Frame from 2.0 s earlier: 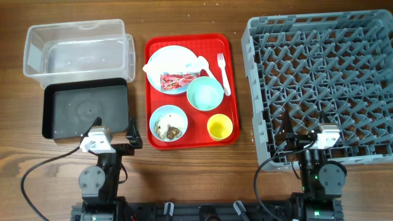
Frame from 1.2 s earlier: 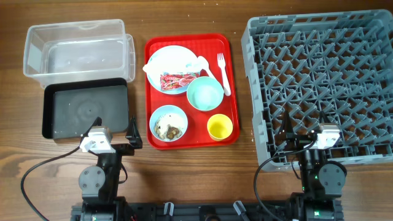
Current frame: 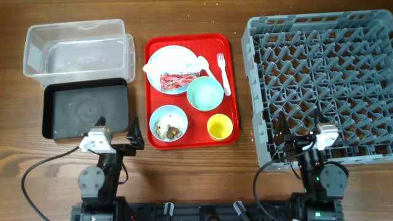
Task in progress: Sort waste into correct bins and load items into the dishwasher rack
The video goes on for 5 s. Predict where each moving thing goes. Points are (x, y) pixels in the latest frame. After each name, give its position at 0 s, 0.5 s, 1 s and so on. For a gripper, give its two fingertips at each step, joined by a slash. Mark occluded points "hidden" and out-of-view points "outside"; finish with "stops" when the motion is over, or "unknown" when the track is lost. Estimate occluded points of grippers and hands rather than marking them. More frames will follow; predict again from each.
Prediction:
red snack wrapper: (179, 81) (179, 81) (179, 81) (179, 81) (179, 80) (180, 78) (155, 64) (92, 34) (114, 59) (114, 59) hidden
crumpled white napkin: (171, 64) (171, 64) (171, 64) (172, 62) (173, 60) hidden hidden hidden (91, 56) stops
robot's left gripper: (105, 117)/(135, 116) (94, 100)/(129, 97) (125, 67)/(156, 62) (158, 72)/(184, 60) (161, 78)/(185, 67) (171, 79)/(172, 79) (145, 48)/(145, 48) (78, 42)/(78, 42) (76, 67)/(95, 50) (70, 51)/(96, 36) (109, 91)/(143, 78)
robot's right gripper: (281, 112)/(314, 110) (290, 115)/(331, 109) (273, 97)/(305, 95) (268, 101)/(299, 102) stops

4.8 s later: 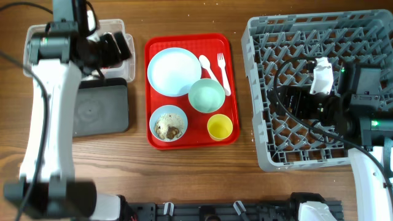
light blue bowl: (168, 123) (168, 123) (168, 123) (160, 122) (152, 121) (134, 114) (102, 100) (90, 92) (95, 88) (117, 86) (147, 105)
rice and food scraps: (170, 127) (170, 127) (170, 127) (161, 126) (152, 125) (133, 122) (99, 117) (85, 114) stops
robot's left gripper: (99, 65)/(130, 52) (148, 107)/(180, 100) (171, 123)/(189, 120) (181, 126)/(188, 125) (182, 123)/(182, 123) (136, 103)/(136, 103) (96, 89)/(96, 89) (80, 79)/(80, 78) (81, 78)/(81, 78) (109, 72)/(109, 72) (172, 113)/(172, 113)

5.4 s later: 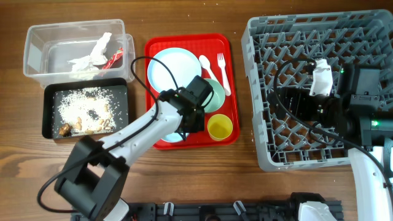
yellow cup: (220, 127) (220, 127) (220, 128) (219, 119) (217, 109) (220, 104) (245, 119) (269, 133) (284, 142) (284, 143) (284, 145)
robot's left gripper: (189, 126)/(193, 126) (192, 115)/(214, 120) (208, 124)/(214, 126) (203, 99)/(203, 99) (206, 100)/(206, 100) (208, 101)/(208, 101) (199, 96)/(208, 90) (168, 101)/(187, 96) (164, 100)/(184, 96) (163, 102)/(184, 97) (141, 87)/(165, 80)
robot's right gripper: (268, 106)/(299, 107) (268, 106)/(299, 107) (267, 105)/(298, 107) (252, 108)/(276, 106) (225, 115)/(228, 94) (212, 115)/(216, 100) (233, 119)/(246, 115) (284, 146)/(305, 149) (284, 141)/(305, 146) (275, 139)/(308, 146) (227, 87)/(251, 88)

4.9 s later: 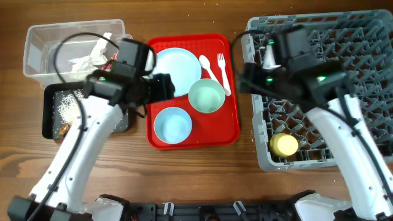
mint green bowl: (206, 96) (206, 96) (206, 96) (206, 96) (217, 87) (266, 39) (286, 29) (283, 41) (278, 41) hidden hidden
robot's left gripper: (153, 95)/(175, 90) (106, 86)/(130, 74) (107, 87)/(131, 75) (105, 89)/(135, 74) stops
robot's right gripper: (243, 87)/(270, 90) (213, 103)/(227, 104) (226, 95)/(236, 96) (226, 100)/(227, 100) (231, 95)/(231, 95) (306, 34)/(307, 34) (299, 20)/(299, 19) (294, 27)/(294, 27) (263, 39)/(277, 21) (207, 65)/(238, 47) (187, 128)/(198, 126)

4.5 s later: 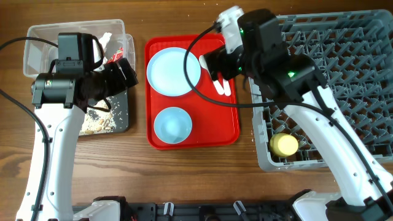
light blue bowl: (173, 125) (174, 126) (215, 115) (295, 91) (290, 85) (293, 79) (298, 79) hidden hidden hidden (274, 98)
light blue plate: (174, 72) (174, 72) (174, 72) (174, 72) (174, 72) (174, 72) (174, 72) (174, 72) (174, 72) (173, 77) (173, 84)
robot's right gripper: (207, 65)/(238, 47) (187, 128)/(198, 126) (217, 114)/(217, 114) (333, 88)/(333, 88) (308, 72)/(308, 72) (308, 68)/(309, 67) (312, 68)/(312, 67) (288, 79)/(298, 62) (223, 91)/(251, 71) (187, 85)/(202, 88) (199, 94)/(200, 95)

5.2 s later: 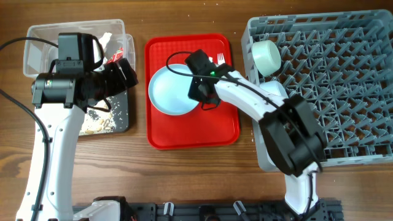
light blue plate: (175, 90) (290, 50) (323, 41) (316, 50) (310, 59) stops
white plastic spoon: (214, 75) (211, 74) (211, 74) (211, 74) (211, 74) (211, 74) (211, 74) (213, 74) (215, 79) (292, 116) (300, 126)
robot's right gripper: (204, 96)/(205, 96) (342, 62)/(343, 61) (350, 38)/(351, 38) (308, 50)/(344, 37) (213, 46)/(235, 41) (203, 82)/(216, 80) (206, 67)/(221, 64) (212, 74)/(223, 72) (216, 91)/(217, 91) (301, 115)/(303, 115) (315, 114)/(327, 128)

